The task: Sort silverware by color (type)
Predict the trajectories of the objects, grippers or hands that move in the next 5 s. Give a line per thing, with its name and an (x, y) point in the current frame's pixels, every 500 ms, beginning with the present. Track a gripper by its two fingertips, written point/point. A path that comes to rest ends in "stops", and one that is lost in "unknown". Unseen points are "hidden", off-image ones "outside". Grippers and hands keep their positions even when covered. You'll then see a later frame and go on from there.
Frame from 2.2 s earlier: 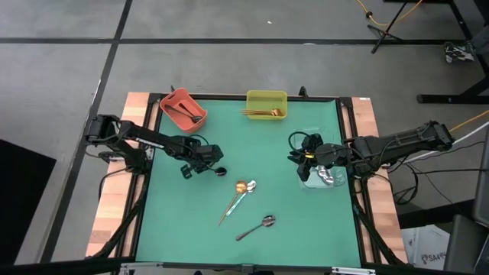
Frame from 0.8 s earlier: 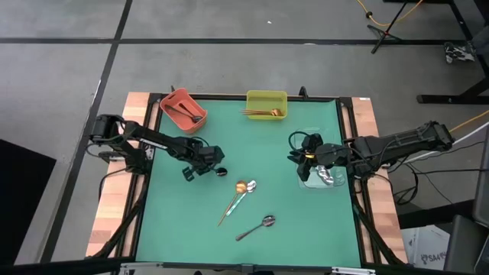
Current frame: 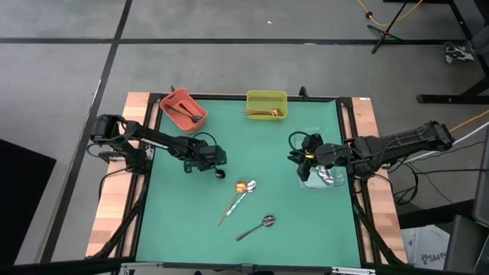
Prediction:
black spoon: (209, 166) (209, 169) (208, 171) (207, 174) (207, 174) (210, 171) (223, 155) (239, 126) (223, 94) (195, 78) (182, 85)
robot's left gripper: (211, 167)/(211, 167) (208, 171)/(208, 171) (205, 177)/(205, 177) (206, 176)/(208, 176) (207, 176)/(207, 176) (207, 175)/(207, 175) (227, 160)/(227, 160) (242, 127)/(242, 127) (230, 97)/(230, 97) (195, 76)/(195, 76) (180, 87)/(180, 87)

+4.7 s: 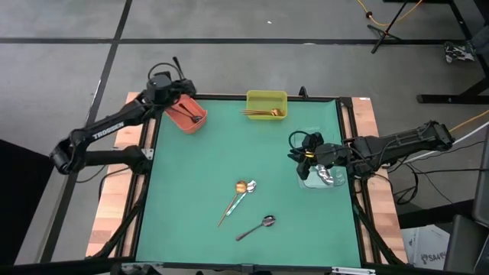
black spoon: (183, 77) (182, 91) (181, 104) (178, 113) (177, 116) stops
robot's left gripper: (186, 79)/(186, 79) (180, 91)/(180, 91) (180, 105)/(180, 105) (178, 110)/(178, 110) (177, 112)/(178, 111) (178, 112)/(179, 111) (180, 108)/(181, 107) (190, 99)/(190, 98) (212, 119)/(212, 119) (220, 145)/(220, 145) (220, 156)/(220, 157)
robot's right gripper: (289, 155)/(290, 152) (289, 155)/(290, 152) (289, 155)/(290, 152) (289, 155)/(290, 152) (289, 155)/(290, 152) (289, 155)/(290, 152) (289, 156)/(290, 152) (288, 156)/(290, 152) (285, 159)/(287, 155) (269, 181)/(270, 178) (267, 216)/(267, 212)

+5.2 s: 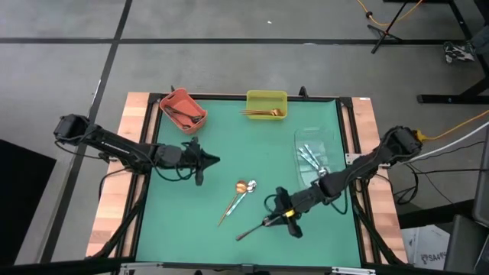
dark metallic spoon: (258, 227) (258, 227) (258, 227) (258, 227) (258, 227) (258, 227) (258, 228) (255, 224) (247, 206) (236, 175) (226, 149)
robot's left gripper: (220, 159)/(220, 159) (220, 161)/(220, 161) (220, 161)/(220, 161) (220, 161)/(220, 161) (220, 161)/(220, 161) (220, 161)/(220, 161) (220, 161)/(220, 161) (220, 161)/(220, 161) (219, 149)/(219, 150) (207, 130)/(208, 130) (195, 121)/(196, 122)
robot's right gripper: (270, 224)/(269, 219) (259, 232)/(258, 227) (259, 232)/(257, 227) (260, 230)/(258, 225) (259, 229)/(258, 225) (261, 228)/(259, 224) (260, 225)/(260, 225) (260, 223)/(260, 223) (251, 208)/(251, 208) (240, 174)/(240, 174) (227, 143)/(227, 143)

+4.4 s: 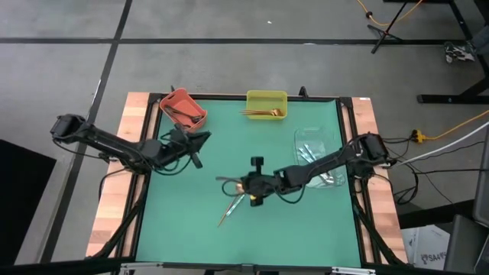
dark metallic spoon: (238, 180) (228, 154) (219, 128) (218, 128) (217, 128) (217, 129) (215, 132) (215, 131) (215, 130) (214, 127) (203, 113)
robot's left gripper: (211, 133)/(211, 134) (195, 121)/(196, 122) (199, 125)/(201, 129) (207, 132)/(209, 135) (210, 127)/(212, 130) (210, 127)/(213, 130) (209, 123)/(212, 126) (210, 124)/(211, 125) (210, 124)/(210, 124) (210, 123)/(210, 123) (200, 108)/(200, 108)
robot's right gripper: (242, 181)/(242, 181) (228, 149)/(228, 149) (222, 129)/(222, 129) (220, 127)/(220, 127) (220, 128)/(220, 128) (221, 129)/(221, 129) (221, 133)/(221, 133) (221, 133)/(221, 133) (221, 133)/(221, 133) (219, 141)/(219, 138) (226, 169)/(226, 164)

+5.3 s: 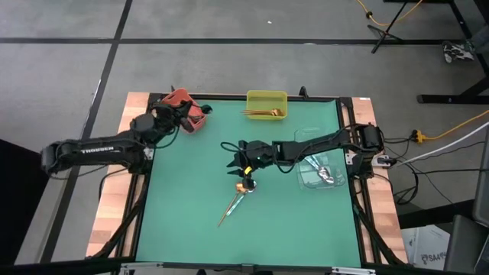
dark metallic spoon: (193, 107) (186, 104) (183, 110) (183, 112) stops
robot's left gripper: (192, 101)/(192, 101) (184, 98)/(184, 98) (182, 102)/(182, 102) (183, 104)/(183, 104) (182, 105)/(183, 105) (182, 105)/(184, 105) (181, 106)/(184, 106) (181, 110)/(184, 111) (181, 110)/(184, 111) (177, 117)/(180, 118) (177, 112)/(180, 112)

